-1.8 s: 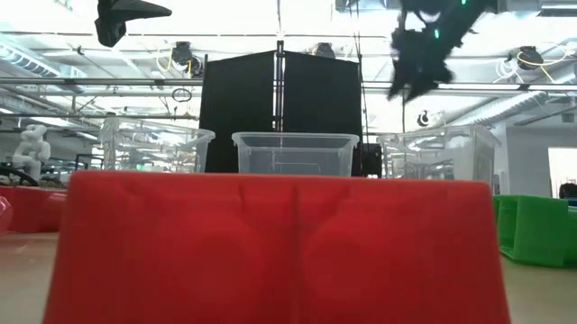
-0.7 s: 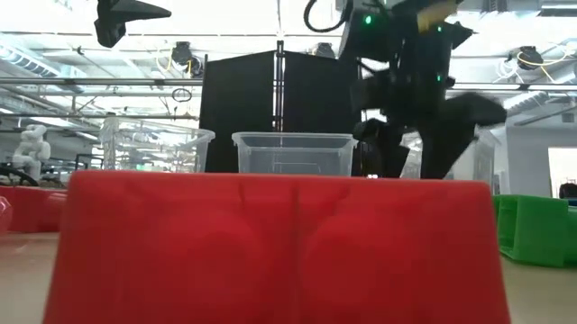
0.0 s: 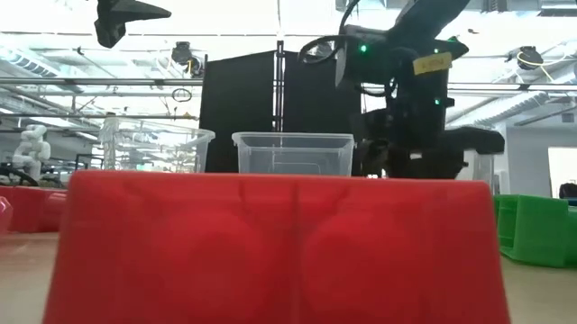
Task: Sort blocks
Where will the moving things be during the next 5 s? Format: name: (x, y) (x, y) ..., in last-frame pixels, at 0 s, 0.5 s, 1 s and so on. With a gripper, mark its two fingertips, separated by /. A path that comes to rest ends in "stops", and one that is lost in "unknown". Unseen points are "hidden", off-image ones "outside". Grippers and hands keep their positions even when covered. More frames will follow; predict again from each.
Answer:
green block: hidden (380, 86) (423, 97) (418, 137) hidden hidden hidden hidden hidden hidden hidden
robot's left gripper: (169, 13)/outside (169, 13)/outside (169, 13)/outside (169, 12)/outside (168, 15)/outside (168, 16)/outside (168, 16)/outside (168, 16)/outside (168, 17)/outside (171, 23)/outside (172, 24)/outside
robot's right gripper: (415, 217)/(399, 213) (367, 92)/(368, 94) (412, 105)/(420, 102) (409, 143)/(416, 141) (406, 110)/(421, 114) (418, 14)/(414, 50) (520, 102)/(503, 134) (575, 201)/(533, 203) (510, 205)/(492, 201) (461, 154)/(441, 159) (456, 178)/(434, 181)

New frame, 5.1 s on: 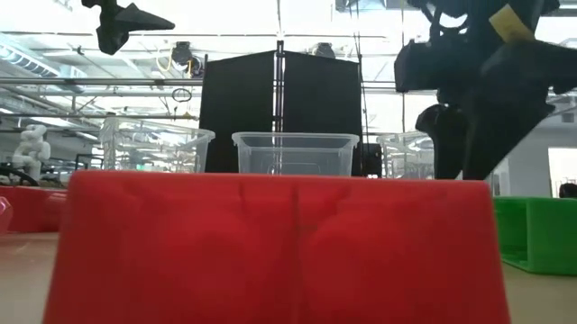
blue block: hidden (561, 193) hidden hidden hidden hidden hidden (398, 92) (349, 105) (301, 118) hidden
robot's right gripper: (463, 189)/(438, 191) (468, 236)/(445, 228) (484, 174)/(461, 171) outside outside/(572, 176) outside outside (418, 120)/(420, 126) (310, 65)/(319, 71) (287, 121)/(296, 124) (278, 107)/(294, 114)

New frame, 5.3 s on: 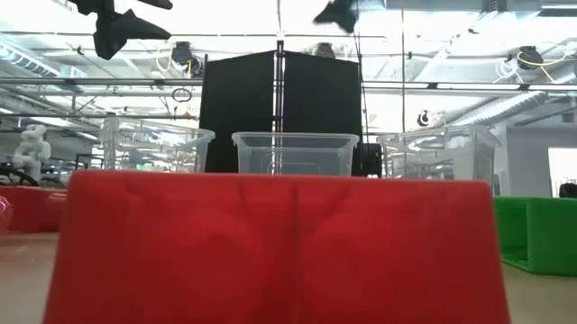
blue block: hidden hidden hidden hidden (501, 184) (480, 184) (478, 184) (468, 179) (359, 108) (319, 88) (305, 130)
robot's right gripper: outside/(313, 20) (450, 1)/(427, 44) (541, 117)/(473, 134) outside/(482, 191) outside/(452, 194) (503, 201)/(408, 188) (502, 249)/(438, 234) (463, 231)/(444, 226) (346, 118)/(347, 122) (304, 91)/(310, 95) (296, 136)/(303, 138)

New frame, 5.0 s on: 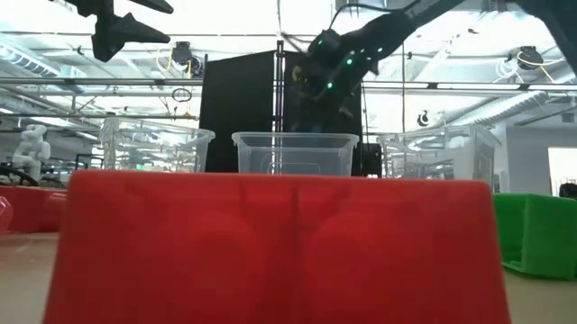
red block: hidden hidden hidden hidden hidden hidden hidden hidden hidden (217, 79) (197, 76)
robot's left gripper: (168, 39)/(170, 12) (164, 46)/(167, 21) (163, 49)/(165, 24) (161, 51)/(164, 27) (161, 52)/(164, 27) (160, 53)/(164, 28) (160, 52)/(163, 28) (158, 55)/(161, 31) stops
robot's right gripper: (296, 136)/(303, 138) (285, 133)/(300, 136) (245, 19)/(247, 45) (228, 8)/(217, 43) (162, 88)/(163, 127) (109, 111)/(154, 151) (154, 193)/(191, 197) (232, 281)/(242, 265) (208, 122)/(218, 128) (195, 77)/(206, 83) (183, 66)/(193, 74)

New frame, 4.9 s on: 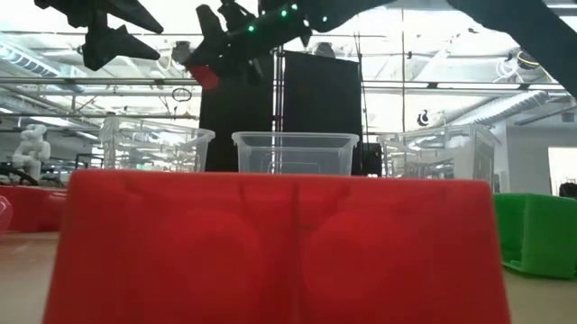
red block: (203, 74) (185, 87) (184, 100) hidden hidden hidden hidden hidden hidden hidden hidden
robot's left gripper: (158, 56)/(160, 32) (156, 58)/(159, 35) (156, 58)/(159, 35) (156, 58)/(159, 35) (105, 111)/(112, 95) (87, 165)/(106, 154) (82, 174)/(108, 164) (61, 208)/(93, 202) (67, 217)/(93, 212) (141, 162)/(159, 153) outside
robot's right gripper: (186, 63)/(196, 71) (170, 74)/(180, 82) (176, 89)/(186, 95) (174, 90)/(193, 101) (213, 9)/(225, 20) outside/(284, 5) (287, 6)/(292, 21) (288, 7)/(293, 21) (291, 10)/(296, 24) outside/(303, 5) outside

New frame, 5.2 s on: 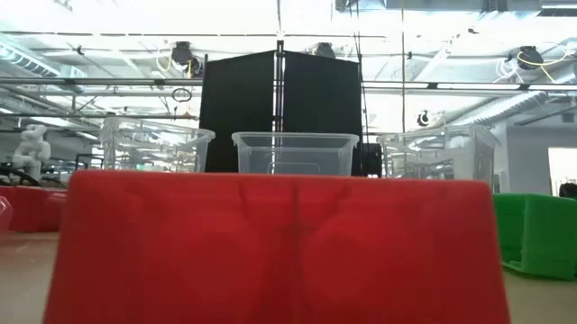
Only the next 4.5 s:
robot's right gripper: outside outside outside outside outside outside outside outside outside (237, 11)/(243, 21)

